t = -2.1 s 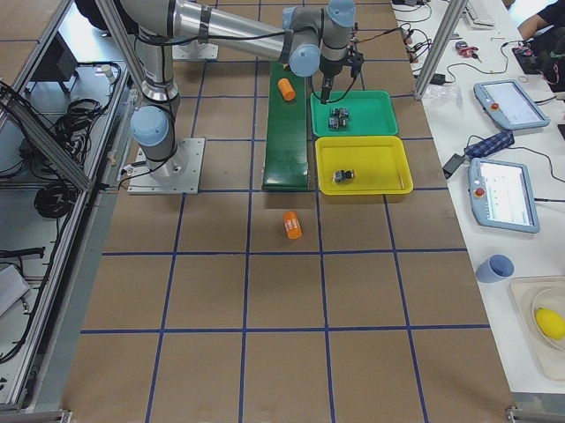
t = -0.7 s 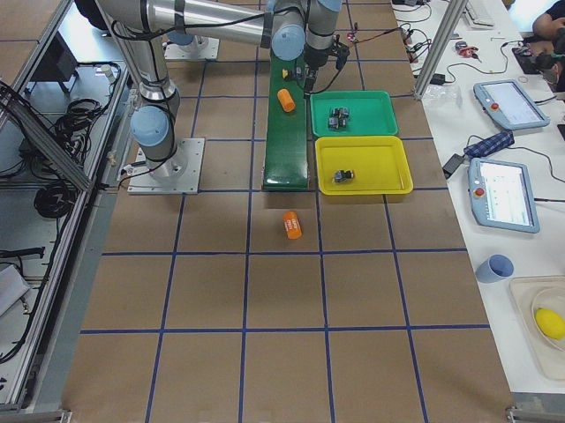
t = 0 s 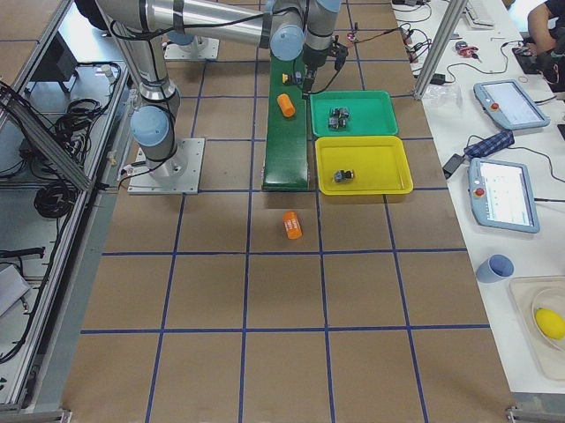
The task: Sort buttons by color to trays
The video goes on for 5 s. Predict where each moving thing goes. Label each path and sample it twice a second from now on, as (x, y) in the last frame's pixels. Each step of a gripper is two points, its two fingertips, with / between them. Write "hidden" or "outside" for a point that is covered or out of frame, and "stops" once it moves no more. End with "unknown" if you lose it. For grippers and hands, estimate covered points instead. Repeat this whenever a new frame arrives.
yellow push button: (290, 79) (290, 82) (290, 85) (290, 89) (290, 93) (290, 96) (290, 99) (290, 102) (290, 106) (297, 105) (304, 105)
plain orange cylinder: (286, 105) (286, 108) (285, 112) (285, 116) (285, 120) (285, 123) (285, 127) (285, 131) (285, 135) (285, 138) (285, 142)
robot's right gripper: (309, 82)/(305, 98) (310, 83)/(305, 99) (309, 83)/(305, 100) (309, 83)/(304, 99) (308, 83)/(304, 99) (304, 87)/(300, 104) (303, 89)/(300, 105) (302, 87)/(300, 104) (299, 93)/(297, 110) (295, 102)/(293, 113) (299, 105)/(298, 112)

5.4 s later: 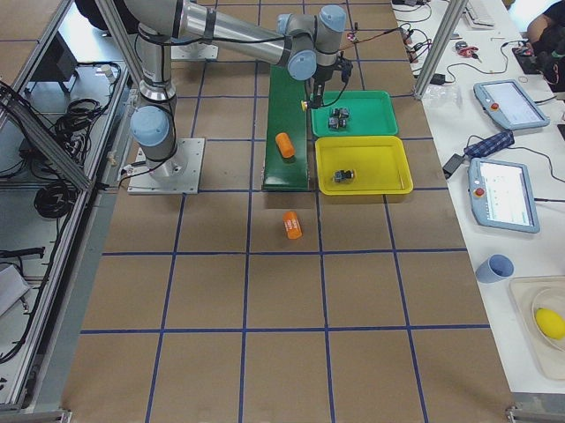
yellow push button: (311, 105) (328, 123) (346, 141) (348, 148) (350, 155) stops
plain orange cylinder: (284, 145) (284, 148) (284, 151) (284, 156) (284, 160) (284, 165) (284, 170) (284, 175) (283, 181) (295, 192) (306, 203)
robot's right gripper: (321, 102)/(320, 109) (344, 129)/(345, 136) (348, 138)/(350, 151) (346, 129)/(348, 145) (327, 101)/(328, 118) (301, 74)/(300, 92) (283, 62)/(280, 80) stops

